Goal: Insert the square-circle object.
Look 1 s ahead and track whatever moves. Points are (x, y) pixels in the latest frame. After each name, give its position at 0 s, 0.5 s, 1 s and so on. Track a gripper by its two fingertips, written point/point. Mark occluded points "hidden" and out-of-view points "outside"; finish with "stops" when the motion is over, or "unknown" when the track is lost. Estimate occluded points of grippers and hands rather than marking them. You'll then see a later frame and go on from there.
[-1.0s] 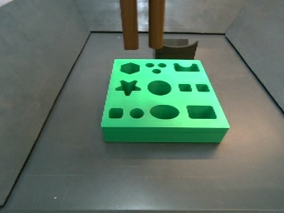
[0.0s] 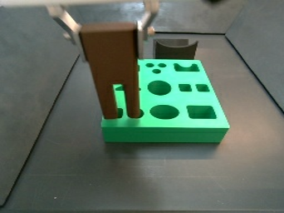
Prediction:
brown square-circle peg: (113, 68) (119, 70) (115, 79)
robot gripper: (85, 61)/(141, 58) (94, 62)/(146, 61) (91, 72)/(139, 72)

